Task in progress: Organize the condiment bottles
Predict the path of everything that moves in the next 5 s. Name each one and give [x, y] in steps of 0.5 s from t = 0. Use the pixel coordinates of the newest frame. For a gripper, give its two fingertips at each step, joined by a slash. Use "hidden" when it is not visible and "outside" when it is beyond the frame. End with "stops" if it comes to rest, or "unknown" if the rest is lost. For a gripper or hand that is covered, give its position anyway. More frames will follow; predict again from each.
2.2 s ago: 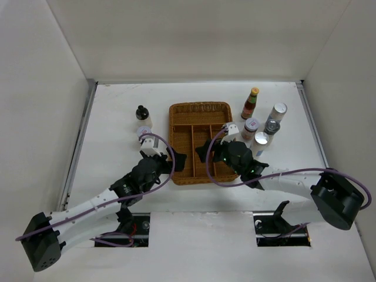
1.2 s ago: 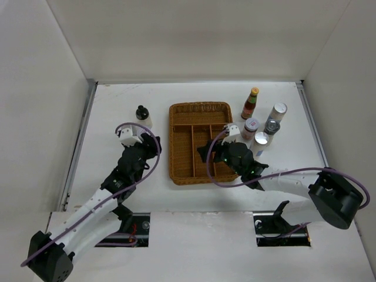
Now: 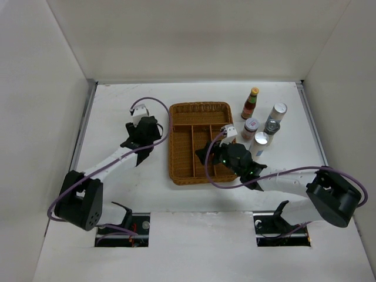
robot's left gripper: [140, 134]/[152, 130] [171, 94]/[184, 91] [176, 99]/[188, 97] [174, 110]/[186, 109] [167, 112]/[185, 109] [136, 114]/[154, 107] [135, 118]/[147, 113] [139, 123]/[152, 120] [172, 128]/[185, 128] [176, 129]/[189, 129] [165, 123]/[186, 121]
robot's right gripper: [196, 151]/[209, 146] [197, 150]/[210, 146] [200, 147]/[213, 143] [200, 147]/[214, 144] [200, 147]/[215, 143] [199, 147]/[215, 143] [199, 148]/[215, 144] [199, 148]/[215, 144] [215, 141]/[217, 140] [219, 141]/[227, 139] [253, 125]/[274, 131]

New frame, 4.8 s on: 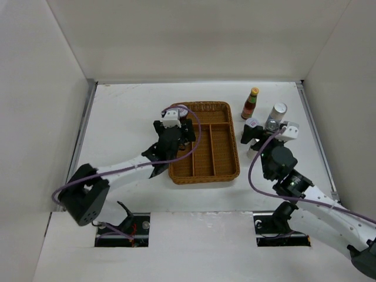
white shaker with silver lid: [259, 145] [259, 145] [257, 145] [215, 150] [187, 152] [182, 157] stops
salt grinder with dark cap: [269, 132] hidden hidden hidden [269, 132] [269, 132] hidden [269, 132] [267, 132] [236, 121] [201, 111]
robot's left gripper: [171, 126]/[192, 126] [144, 139]/[163, 133] [145, 140]/[163, 133] [138, 144]/[155, 135] [135, 145]/[151, 135] [137, 146]/[152, 136] [139, 147]/[154, 137] [142, 147]/[158, 138] stops
robot's right gripper: [245, 125]/[265, 129] [255, 133]/[275, 140] [254, 135]/[268, 139] [211, 128]/[225, 126] [177, 142]/[190, 136] [171, 150]/[188, 142] [251, 110]/[272, 117] [263, 121]/[282, 128] [267, 123]/[281, 129] [241, 106]/[257, 109] [195, 99]/[209, 98]

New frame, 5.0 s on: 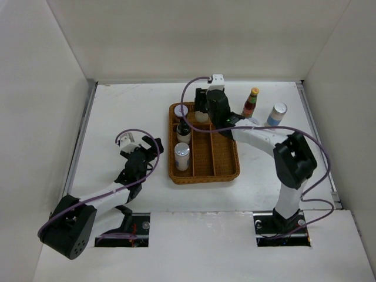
red sauce bottle with yellow cap: [250, 103] [250, 103] [250, 103] [250, 103] [250, 103] [251, 103] [220, 115] [205, 123] [204, 127] stops
robot's right gripper: [196, 98]/[210, 98] [191, 107]/[208, 105] [237, 67]/[258, 71] [245, 87]/[261, 89] [252, 91]/[259, 92] [253, 90]/[260, 91] [219, 102]/[227, 101] [200, 113]/[208, 111] [195, 114]/[214, 110] [243, 118]/[261, 123] [246, 123]/[259, 127]

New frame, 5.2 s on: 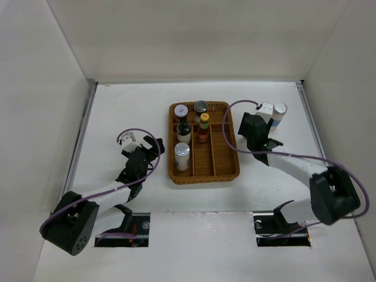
light brown jar with white lid: [250, 129] hidden [204, 160] stops
blue-labelled shaker with silver lid: [276, 116] [276, 116] [276, 116] hidden [276, 116] [273, 116] [232, 100] [219, 108] stops
robot's right gripper: [245, 124]/[259, 127] [197, 151]/[210, 146] [193, 156]/[210, 150] [258, 102]/[277, 110] [275, 102]/[293, 111] [271, 106]/[284, 111] [228, 85]/[242, 86] [215, 102]/[227, 102] [217, 96]/[236, 97] [253, 118]/[268, 128] [260, 131]/[271, 143]

